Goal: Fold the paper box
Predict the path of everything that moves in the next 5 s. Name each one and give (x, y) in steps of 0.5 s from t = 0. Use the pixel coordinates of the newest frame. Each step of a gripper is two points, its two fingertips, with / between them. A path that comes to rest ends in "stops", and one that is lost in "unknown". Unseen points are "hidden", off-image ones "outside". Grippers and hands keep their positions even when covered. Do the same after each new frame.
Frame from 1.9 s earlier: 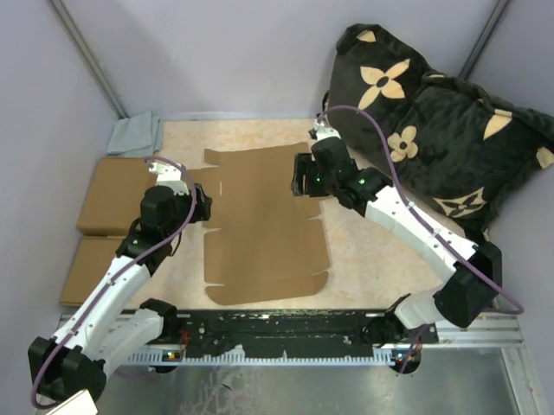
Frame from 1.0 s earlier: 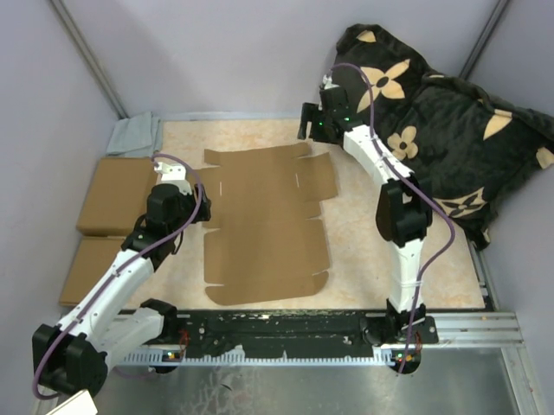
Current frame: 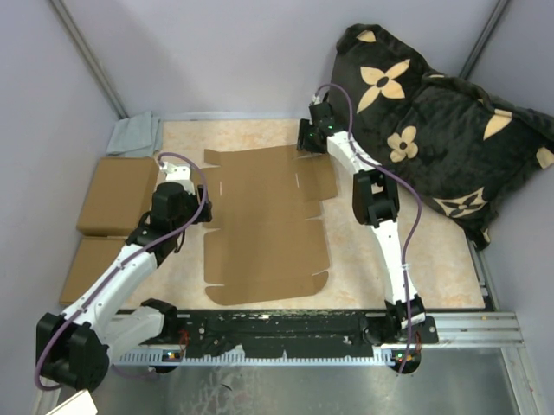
brown cardboard box blank: (262, 220) (261, 221) (266, 234) (269, 238) (271, 239) (272, 240) (272, 240) (272, 240) (272, 240) (269, 239) (265, 239)
robot's left gripper: (189, 204)/(210, 204) (199, 193)/(218, 189) (205, 167)/(222, 160) (203, 166)/(217, 160) (214, 167)/(227, 162) (223, 168)/(234, 164) (230, 165)/(240, 161) (239, 162)/(249, 158) (241, 169)/(251, 165) stops
robot's right gripper: (297, 150)/(310, 152) (300, 149)/(300, 149) (307, 158)/(307, 158) (310, 161)/(310, 161) (310, 161)/(310, 161) (306, 164)/(309, 164) (291, 164)/(299, 163) (289, 163)/(296, 162) (310, 163)/(311, 163) (328, 161)/(328, 161) (311, 160)/(311, 160)

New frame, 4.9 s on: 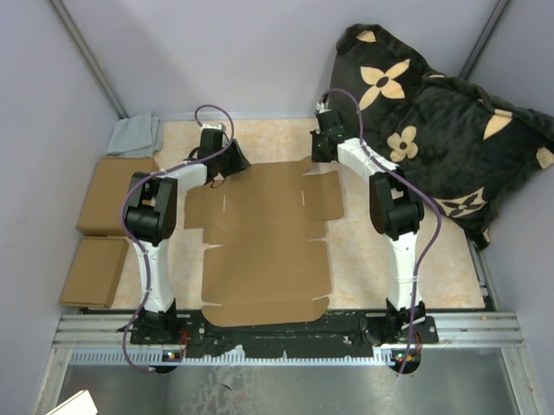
robot's left gripper: (239, 169)/(249, 165) (239, 169)/(249, 165) (239, 170)/(250, 165) (232, 166)/(247, 160) (210, 212)/(228, 205) (206, 234)/(226, 223) (205, 238)/(225, 227) (207, 244)/(226, 233) (215, 238)/(233, 229) (225, 232)/(241, 223) (233, 237)/(249, 228)
robot's right gripper: (313, 161)/(313, 161) (296, 160)/(296, 160) (293, 168)/(294, 168) (294, 164)/(304, 164) (313, 203)/(327, 203) (316, 230)/(330, 231) (316, 231)/(329, 232) (314, 230)/(326, 231) (305, 221)/(317, 222) (295, 221)/(306, 221) (291, 227)/(302, 227)

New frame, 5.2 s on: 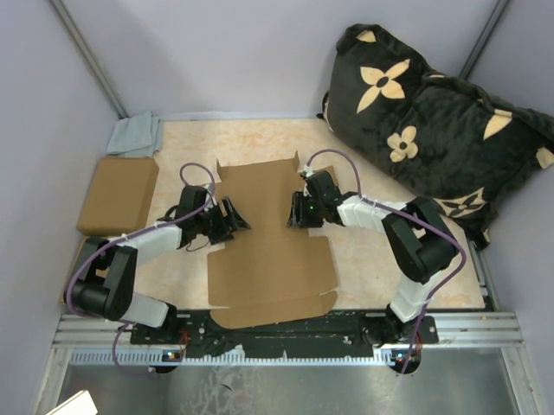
brown cardboard box blank: (267, 240) (267, 240) (267, 240) (266, 240) (267, 238) (272, 232) (273, 228) (273, 228) (272, 225) (269, 224) (276, 238)
robot's left gripper: (234, 236)/(250, 227) (230, 206)/(248, 198) (221, 165)/(239, 158) (207, 169)/(224, 163) (218, 169)/(218, 169) (216, 164)/(216, 164) (215, 158)/(215, 158) (218, 161)/(218, 161) (219, 162)/(219, 162) (218, 160)/(218, 160) (210, 157)/(221, 163)
robot's right gripper: (288, 226)/(298, 226) (294, 208)/(306, 207) (309, 195)/(322, 194) (316, 201)/(329, 201) (314, 204)/(327, 204) (309, 185)/(323, 183) (315, 176)/(330, 174) (319, 171)/(335, 169) (316, 149)/(332, 148) (323, 161)/(326, 161) (329, 177)/(329, 177)

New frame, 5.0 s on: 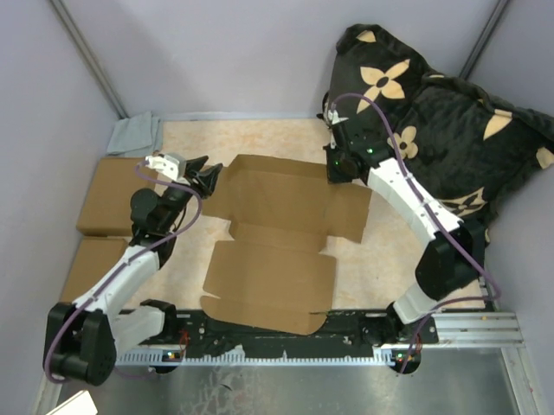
brown cardboard box blank: (277, 239) (277, 241) (277, 243) (277, 243) (278, 247) (281, 257) (282, 256) (281, 255) (272, 255) (262, 256) (253, 258)
robot's left gripper: (208, 157)/(221, 163) (206, 161)/(217, 167) (214, 175)/(222, 177) (215, 187)/(224, 188) (216, 182)/(225, 183) (222, 183)/(231, 184) (227, 189)/(232, 190) (228, 190)/(228, 190) (219, 185)/(219, 185) (213, 190)/(213, 190) (212, 197)/(212, 197)
robot's right gripper: (330, 178)/(330, 178) (324, 167)/(324, 167) (323, 173)/(324, 173) (323, 176)/(323, 176) (323, 177)/(323, 177) (325, 183)/(326, 183) (325, 181)/(326, 181) (318, 188)/(333, 187) (336, 184)/(356, 185) (354, 178)/(371, 180) (348, 197)/(361, 198)

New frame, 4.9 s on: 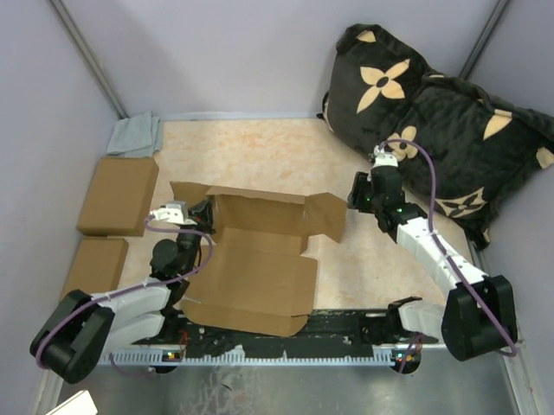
brown cardboard box blank: (254, 258) (252, 259) (250, 259) (249, 259) (248, 259) (249, 259) (250, 259) (250, 258) (251, 252) (255, 243) (256, 244)
robot's right gripper: (350, 196)/(363, 198) (334, 211)/(344, 210) (321, 227)/(331, 225) (317, 230)/(327, 227) (303, 244)/(313, 239) (301, 235)/(310, 229) (306, 229)/(316, 224) (298, 226)/(308, 220) (294, 221)/(306, 216) (294, 215)/(307, 211) (293, 215)/(308, 209)

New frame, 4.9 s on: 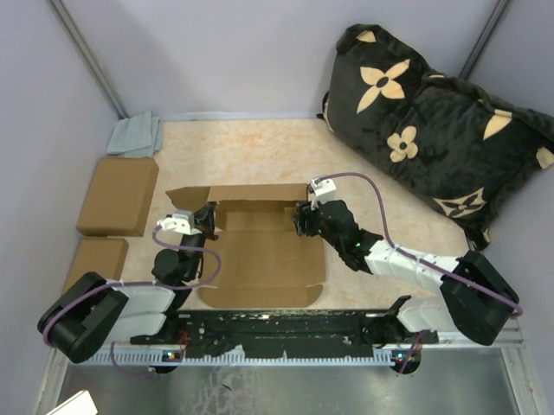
brown cardboard box blank: (255, 244) (257, 243) (259, 243) (258, 243) (257, 243) (255, 241) (255, 240) (254, 239) (257, 233) stops
robot's left gripper: (214, 201)/(214, 201) (215, 202)/(215, 202) (211, 202)/(223, 205) (205, 186)/(217, 189) (250, 162)/(259, 166) (254, 166)/(260, 169) (254, 175)/(260, 178) (240, 171)/(247, 174) (228, 144)/(237, 145) (219, 166)/(231, 165) (215, 174)/(226, 173)
robot's right gripper: (293, 215)/(307, 210) (297, 204)/(302, 202) (303, 200)/(304, 200) (301, 199)/(302, 199) (299, 199)/(301, 199) (291, 199)/(301, 196) (290, 193)/(300, 189) (288, 195)/(297, 192) (290, 199)/(302, 195) (299, 133)/(315, 131) (300, 170)/(311, 167)

